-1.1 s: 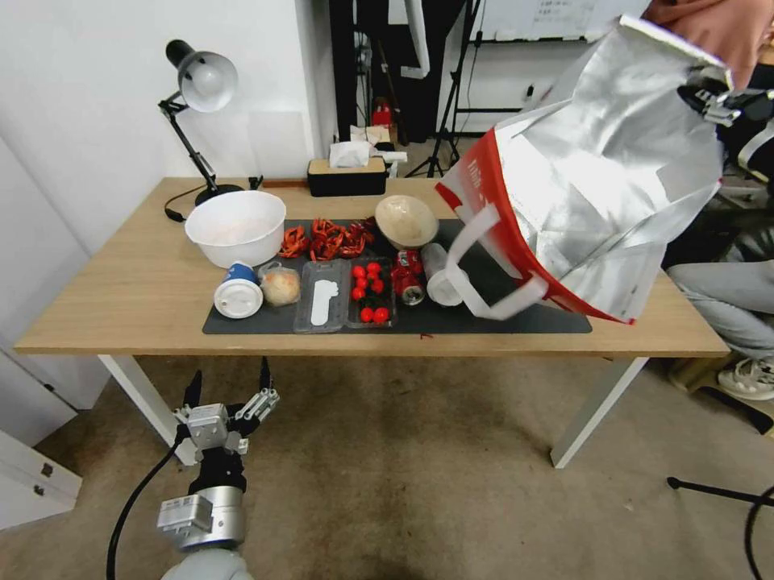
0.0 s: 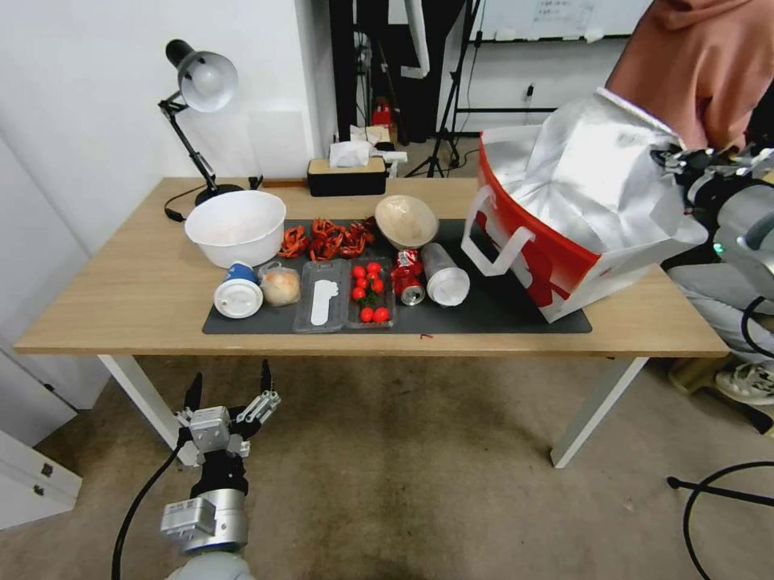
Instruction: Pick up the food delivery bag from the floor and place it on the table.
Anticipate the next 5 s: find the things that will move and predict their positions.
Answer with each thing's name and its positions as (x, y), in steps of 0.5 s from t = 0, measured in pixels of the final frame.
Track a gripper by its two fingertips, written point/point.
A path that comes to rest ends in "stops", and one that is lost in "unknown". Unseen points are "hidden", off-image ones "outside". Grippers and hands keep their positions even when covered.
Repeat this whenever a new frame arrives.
red and white food delivery bag: (583, 208) (572, 213) (563, 223) (561, 232) stops
robot's right gripper: (656, 153)/(656, 153) (634, 162)/(634, 162) (641, 165)/(634, 147) (661, 164)/(641, 124) (703, 130)/(663, 98) (705, 124)/(652, 105) (672, 128)/(611, 129) (620, 176)/(553, 184) (616, 295)/(539, 295) (587, 359)/(515, 350) (557, 370)/(490, 363)

